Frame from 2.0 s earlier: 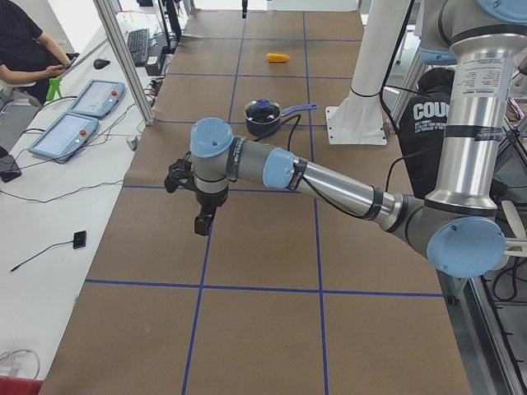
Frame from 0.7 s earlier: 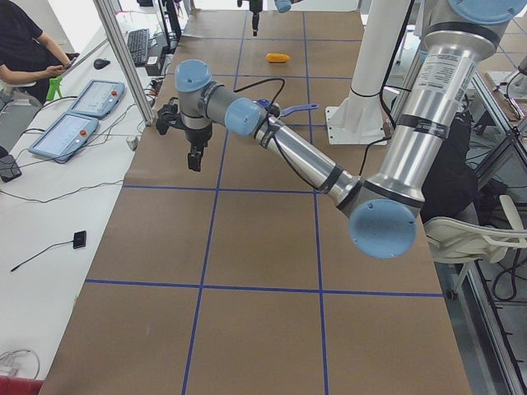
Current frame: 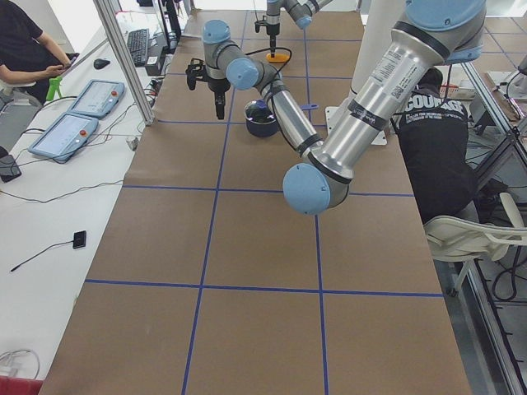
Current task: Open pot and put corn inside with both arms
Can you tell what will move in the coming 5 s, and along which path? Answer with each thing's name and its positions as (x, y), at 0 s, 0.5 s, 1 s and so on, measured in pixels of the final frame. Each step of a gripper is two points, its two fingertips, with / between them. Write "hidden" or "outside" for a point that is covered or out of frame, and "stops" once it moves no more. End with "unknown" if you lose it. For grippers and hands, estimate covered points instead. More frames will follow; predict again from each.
glass lid with blue knob: (263, 109) (263, 109) (263, 109) (263, 109) (263, 109) (263, 109) (263, 109) (263, 109) (263, 109) (262, 106) (259, 121)
yellow corn cob: (278, 58) (278, 58) (277, 57) (277, 56) hidden (248, 43) (246, 42) (246, 42) stops
robot's left gripper: (220, 120)/(220, 102) (222, 109)/(221, 91) (219, 105)/(219, 89) (226, 99)/(225, 84) (245, 101)/(243, 87) (253, 107)/(252, 94) (256, 111)/(256, 99) (260, 111)/(260, 99) (261, 111)/(261, 103) (261, 110)/(262, 102) (256, 107)/(257, 98)
robot's right gripper: (272, 59)/(272, 52) (278, 64)/(277, 57) (279, 64)/(278, 61) (275, 60)/(275, 57) (259, 54)/(259, 51) (249, 48)/(249, 46) stops

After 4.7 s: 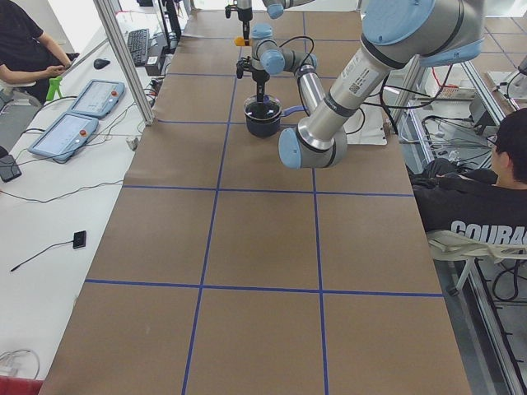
glass lid with blue knob: (262, 105) (257, 130) (253, 157) (247, 191) (240, 216) (239, 220) stops
yellow corn cob: (245, 42) (242, 46) (239, 52) (243, 65) (251, 79) (255, 90) (260, 101) (261, 107) (262, 113) (263, 118) (263, 118)
robot's left gripper: (260, 107)/(261, 99) (254, 117)/(256, 108) (248, 154)/(254, 144) (239, 194)/(247, 184) (233, 217)/(241, 206) (233, 223)/(241, 212) stops
robot's right gripper: (247, 47)/(247, 44) (243, 47)/(243, 45) (238, 56)/(240, 53) (243, 72)/(245, 69) (250, 85)/(252, 82) (254, 96)/(256, 92) (258, 106)/(260, 102) (263, 113)/(265, 109) (259, 113)/(262, 105) (250, 106)/(254, 95) (248, 104)/(252, 93)

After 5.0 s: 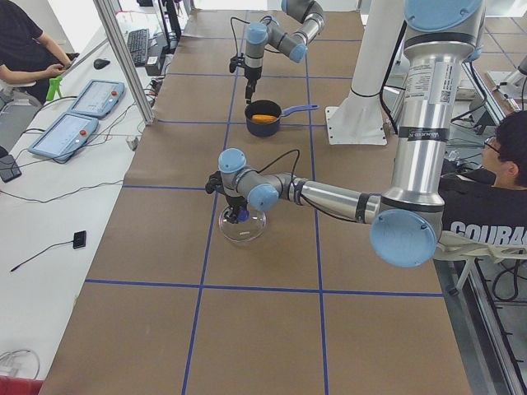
robot's left gripper: (235, 223)/(243, 211) (238, 224)/(246, 212) (238, 225)/(246, 214) (237, 226)/(245, 215) (237, 227)/(245, 215) (237, 227)/(245, 215) (234, 224)/(246, 206) (209, 218)/(224, 199) (183, 246)/(203, 224) (171, 280)/(195, 256) (186, 293)/(209, 268)
robot's right gripper: (248, 104)/(252, 94) (247, 103)/(250, 92) (246, 103)/(249, 92) (245, 102)/(249, 91) (245, 102)/(249, 91) (245, 102)/(249, 91) (240, 95)/(243, 85) (222, 59)/(225, 51) (224, 31)/(224, 23) (231, 18)/(230, 11) (240, 13)/(240, 6)

